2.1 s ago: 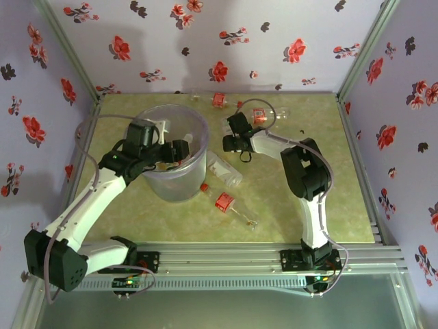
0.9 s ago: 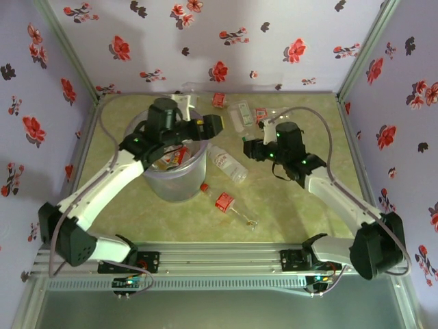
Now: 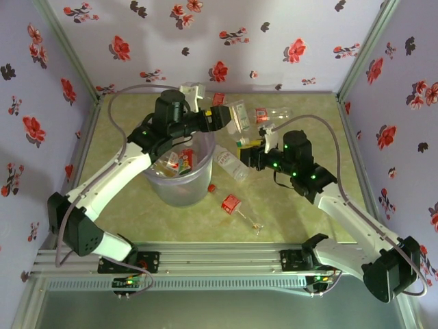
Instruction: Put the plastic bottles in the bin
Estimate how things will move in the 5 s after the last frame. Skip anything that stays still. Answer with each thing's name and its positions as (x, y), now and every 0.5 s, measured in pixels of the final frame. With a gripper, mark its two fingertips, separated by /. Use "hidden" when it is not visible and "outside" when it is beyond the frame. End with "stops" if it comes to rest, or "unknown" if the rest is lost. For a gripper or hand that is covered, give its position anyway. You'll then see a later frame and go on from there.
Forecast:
clear bottle with green neck band: (239, 123) (234, 122) (227, 118) (224, 118) (221, 119) (216, 117) (192, 112) (166, 133) (162, 161) (161, 169) (160, 169)
robot's left gripper: (215, 114)/(231, 112) (212, 112)/(231, 109) (207, 107)/(224, 104) (202, 106)/(219, 103) (212, 101)/(226, 99) (212, 99)/(222, 97) (176, 79)/(187, 77) (153, 113)/(166, 111) (153, 144)/(167, 143) (153, 148)/(175, 148) (157, 138)/(171, 139)
robot's right gripper: (238, 150)/(245, 146) (228, 147)/(235, 143) (224, 143)/(231, 139) (224, 143)/(231, 139) (218, 145)/(224, 141) (216, 145)/(230, 137) (246, 125)/(266, 121) (246, 132)/(266, 130) stops

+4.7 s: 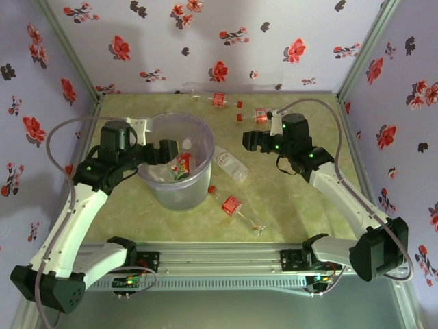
frosted bottle with white label: (230, 163) (230, 163) (230, 163) (230, 163) (230, 163) (229, 163) (229, 157) (230, 150) (229, 151) (228, 154) (228, 144)
robot's left gripper: (154, 145)/(176, 145) (164, 145)/(168, 145) (172, 162)/(174, 163) (171, 156)/(180, 157) (169, 136)/(187, 138) (167, 125)/(189, 124) (169, 125)/(190, 123) (173, 122)/(193, 120) stops
robot's right gripper: (245, 135)/(265, 134) (246, 135)/(266, 134) (247, 135)/(267, 134) (256, 137)/(278, 137) (254, 143)/(275, 143) (235, 168)/(253, 162) (236, 172)/(248, 167) (245, 159)/(255, 156) (240, 160)/(253, 146) (232, 169)/(240, 156) (236, 167)/(243, 156)

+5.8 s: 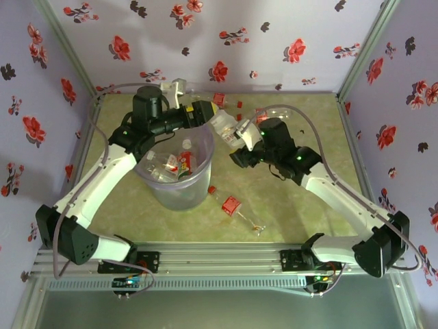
translucent plastic bin: (173, 160) (173, 160) (173, 160) (173, 160) (172, 160) (172, 160) (173, 158) (174, 154) (175, 150) stops
clear bottle with green neck band: (159, 173) (159, 173) (159, 173) (159, 173) (159, 173) (159, 173) (159, 170) (159, 166) (159, 162) stops
frosted bottle with white label: (227, 129) (225, 130) (218, 127) (197, 111) (179, 122) (176, 135) (178, 139) (180, 142) (181, 142) (179, 136) (178, 135)
robot's left gripper: (200, 110)/(215, 107) (211, 111)/(223, 109) (213, 108)/(221, 106) (191, 85)/(199, 82) (152, 98)/(161, 96) (149, 111)/(159, 108) (161, 122)/(170, 119) (166, 124)/(176, 123) (161, 138)/(181, 138) (158, 128)/(173, 128) (166, 131)/(178, 131)
robot's right gripper: (233, 151)/(245, 139) (225, 152)/(236, 139) (222, 153)/(238, 133) (247, 130)/(272, 114) (258, 142)/(283, 135) (225, 168)/(238, 157) (211, 175)/(222, 164) (206, 174)/(216, 163) (205, 170)/(216, 159) (211, 163)/(224, 152) (222, 158)/(236, 148)

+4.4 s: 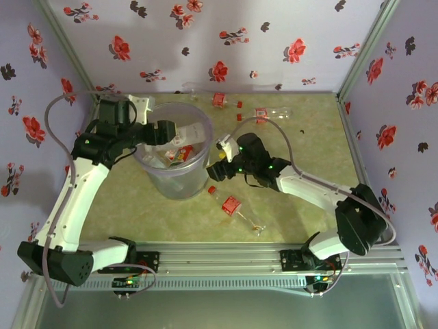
clear cola bottle with red label: (237, 210) (237, 210) (237, 210) (237, 210) (237, 210) (240, 206) (246, 191) (253, 149) (237, 138) (236, 134) (224, 127)
robot's left gripper: (156, 127)/(174, 127) (165, 133)/(178, 134) (167, 132)/(179, 132) (162, 126)/(179, 125) (156, 115)/(175, 113) (157, 114)/(175, 113) (160, 112)/(178, 110) (183, 110)/(199, 107) (220, 112)/(237, 111) (235, 113)/(248, 113) (237, 111)/(246, 111)
robot's right gripper: (208, 167)/(220, 156) (221, 157)/(235, 147) (227, 161)/(242, 151) (237, 192)/(253, 181) (239, 214)/(257, 203) (241, 220)/(256, 211) (245, 208)/(255, 203) (253, 165)/(260, 162) (238, 154)/(245, 150) (236, 149)/(242, 145) (231, 150)/(248, 140)

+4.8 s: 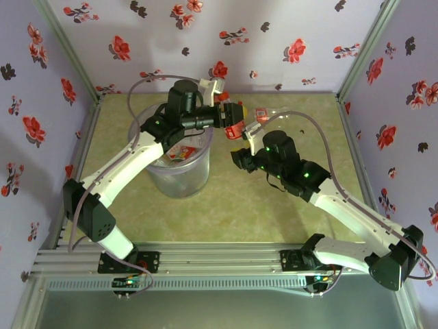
clear cola bottle with red label: (236, 134) (205, 116) (178, 104) (170, 116) (173, 130) (179, 135) (180, 138) (183, 143) stops
robot's left gripper: (237, 112)/(247, 112) (225, 100)/(234, 98) (157, 75)/(164, 72) (155, 92)/(163, 87) (165, 110)/(174, 106) (174, 116)/(183, 114) (176, 120)/(186, 119) (186, 127)/(195, 128) (188, 132)/(201, 135) (184, 121)/(203, 125) (190, 114)/(201, 115)
robot's right gripper: (234, 150)/(244, 143) (237, 145)/(259, 134) (243, 146)/(263, 139) (220, 160)/(237, 152) (213, 158)/(230, 150) (211, 155)/(227, 148) (211, 155)/(227, 148) (210, 155)/(227, 148) stops

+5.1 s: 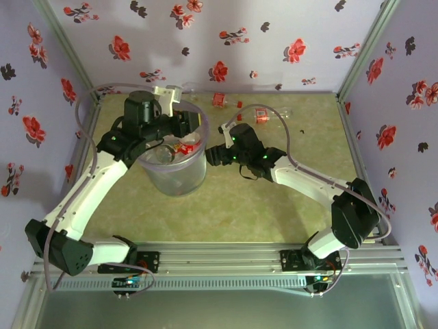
clear cola bottle with red label: (266, 115) (266, 115) (266, 115) (266, 115) (266, 115) (264, 116) (262, 118) (259, 125) (259, 126) (257, 128) (254, 132)
robot's left gripper: (192, 115)/(200, 116) (191, 118)/(197, 120) (187, 121)/(193, 122) (182, 123)/(198, 124) (169, 116)/(192, 118) (151, 120)/(176, 121) (153, 125)/(177, 125) stops
robot's right gripper: (209, 152)/(226, 145) (209, 152)/(226, 146) (209, 152)/(226, 145) (232, 134)/(253, 127) (275, 108)/(293, 110) (280, 97)/(294, 99) (273, 110)/(286, 113) (269, 121)/(285, 121) (261, 126)/(278, 115) (257, 137)/(271, 127) (256, 147)/(268, 139)

